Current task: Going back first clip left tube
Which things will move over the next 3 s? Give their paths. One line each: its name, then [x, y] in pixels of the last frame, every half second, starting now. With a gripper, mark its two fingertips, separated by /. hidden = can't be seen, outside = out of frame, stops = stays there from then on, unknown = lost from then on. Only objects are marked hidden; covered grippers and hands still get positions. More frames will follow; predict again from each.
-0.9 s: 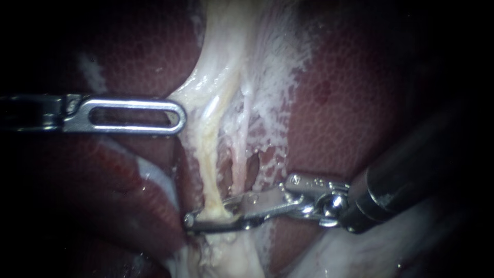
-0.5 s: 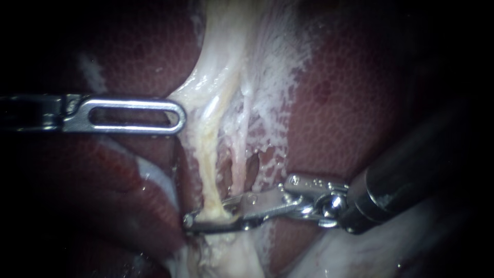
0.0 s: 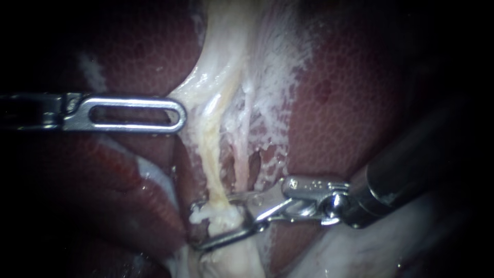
pale gallbladder with yellowish duct: [218, 90] [218, 90] [218, 90] [218, 90] [219, 90] [224, 93] [228, 97]
left gripper: [186, 116]/[183, 118] [186, 116]/[183, 118] [186, 116]/[183, 118] [186, 116]/[183, 118] [189, 118]/[186, 120] [202, 128]/[199, 131] [215, 138]/[211, 142]
right gripper: [191, 207]/[195, 247] [199, 198]/[206, 244] [216, 185]/[224, 235] [268, 154]/[276, 208] [310, 130]/[318, 186] stops

